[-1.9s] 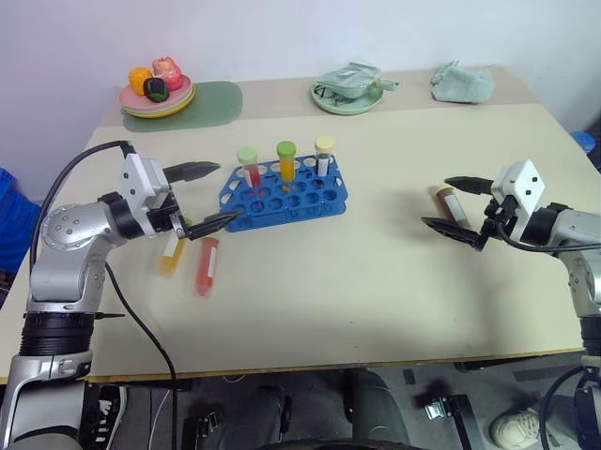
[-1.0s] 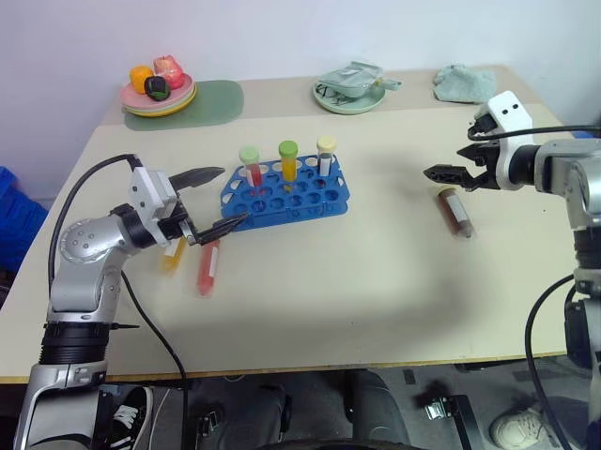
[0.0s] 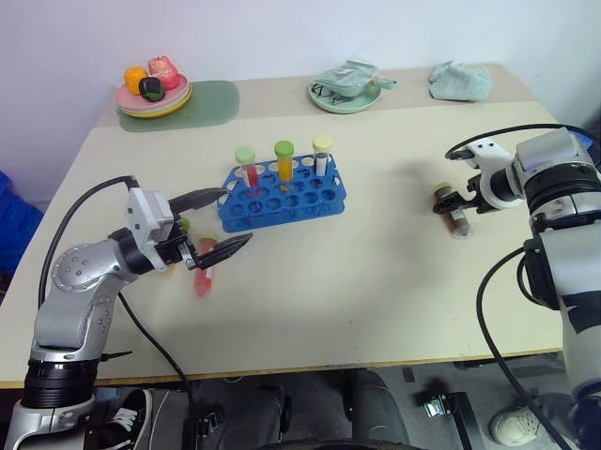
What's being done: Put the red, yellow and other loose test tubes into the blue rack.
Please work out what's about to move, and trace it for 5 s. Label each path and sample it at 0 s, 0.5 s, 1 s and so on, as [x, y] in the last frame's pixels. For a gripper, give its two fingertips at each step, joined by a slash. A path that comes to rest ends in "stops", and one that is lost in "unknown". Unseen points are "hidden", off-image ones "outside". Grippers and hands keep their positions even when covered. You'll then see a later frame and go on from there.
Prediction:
brown test tube with cream cap: [453, 210] [449, 208] [411, 150] [340, 148] [320, 165] [312, 169] [307, 170] [308, 170] [310, 178] [315, 185] [320, 186]
yellow test tube with green cap: [172, 247] [167, 248] [167, 249] [167, 249] [162, 252] [158, 256] [158, 256] [158, 256] [158, 256] [158, 256] [163, 251]
red test tube with pale green cap: [205, 265] [201, 266] [200, 267] [200, 267] [196, 269] [193, 272] [193, 272] [193, 272] [192, 272] [193, 272] [197, 269]
blue test tube rack: [282, 193] [278, 194] [276, 194] [275, 194] [271, 195] [267, 196] [267, 196] [267, 196] [266, 196] [267, 196] [272, 195]
left gripper: [228, 191]/[253, 234] [226, 188]/[254, 233] [218, 178]/[248, 222] [209, 172]/[239, 216] [207, 176]/[235, 220] [201, 178]/[230, 221] [202, 177]/[231, 220] [204, 176]/[234, 220] [204, 175]/[234, 220] [205, 179]/[234, 222] [181, 182]/[211, 221]
right gripper: [433, 210]/[462, 202] [437, 211]/[455, 202] [397, 155]/[420, 148] [328, 157]/[348, 144] [310, 166]/[330, 157] [301, 168]/[319, 157] [296, 169]/[315, 160] [297, 171]/[315, 162] [294, 175]/[318, 160] [300, 183]/[331, 160] [361, 209]/[379, 168]

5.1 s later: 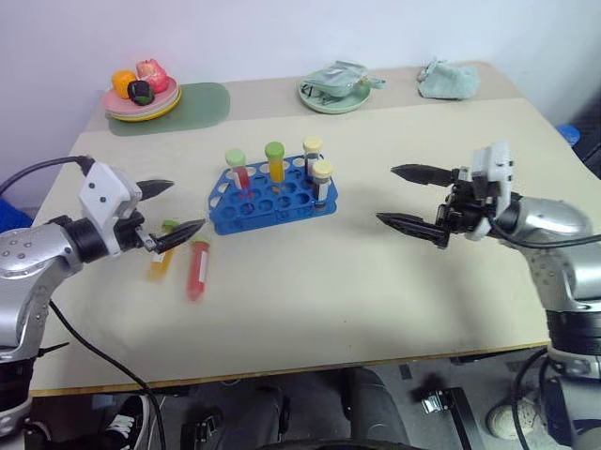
yellow test tube with green cap: [164, 250] [166, 249] [165, 251] [162, 252] [167, 249] [156, 247] [156, 205] [187, 146] [257, 158] [285, 173] [294, 176]
left gripper: [175, 183]/[206, 220] [157, 222]/[143, 223] [164, 233]/[145, 232] [171, 237]/[146, 234] [178, 244]/[151, 239] [171, 243]/[152, 238] [170, 200]/[152, 195] [201, 142]/[182, 135] [272, 154]/[253, 143] [300, 169]/[280, 162] [307, 171]/[287, 164]
right gripper: [376, 215]/[391, 170] [358, 256]/[350, 192] [350, 251]/[345, 189] [342, 247]/[341, 188] [341, 242]/[342, 184] [342, 238]/[344, 181] [347, 236]/[351, 181] [364, 229]/[371, 176] [381, 217]/[393, 167] [384, 215]/[398, 165] [384, 214]/[399, 164]

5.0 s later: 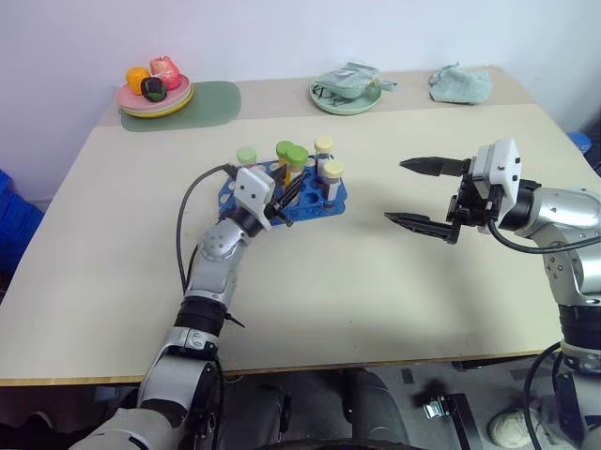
yellow test tube with green cap: [294, 176] [298, 176] [293, 192] stops
red test tube with pale green cap: hidden [207, 264] [205, 265] hidden [205, 265] [204, 266] [203, 266] [203, 266] [202, 266] [192, 233] [176, 146]
left gripper: [307, 171]/[287, 164] [311, 172]/[292, 165] [304, 186]/[278, 173] [269, 173]/[227, 152] [214, 171]/[176, 162] [211, 221]/[191, 224] [215, 246]/[194, 247] [220, 255]/[193, 253] [218, 259]/[193, 257] [205, 228]/[183, 223] [191, 139]/[165, 131]
right gripper: [384, 214]/[399, 164] [386, 211]/[402, 160] [386, 209]/[403, 158] [382, 207]/[399, 157] [376, 208]/[391, 158] [375, 208]/[389, 158] [373, 210]/[387, 161] stops

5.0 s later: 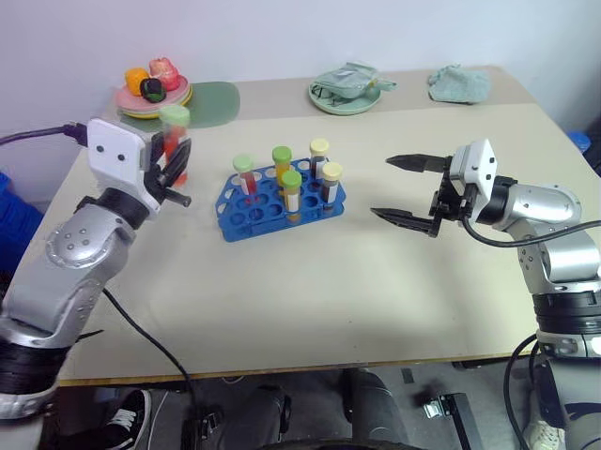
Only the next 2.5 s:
red test tube with pale green cap: [176, 146] [246, 168] [258, 185] [256, 186] [255, 191] [251, 200]
left gripper: [191, 139]/[165, 131] [259, 160]/[238, 153] [272, 182]/[252, 175] [270, 183]/[249, 177] [269, 187]/[247, 181] [257, 196]/[218, 175]
right gripper: [370, 209]/[385, 160] [385, 223]/[396, 176] [388, 223]/[400, 176] stops

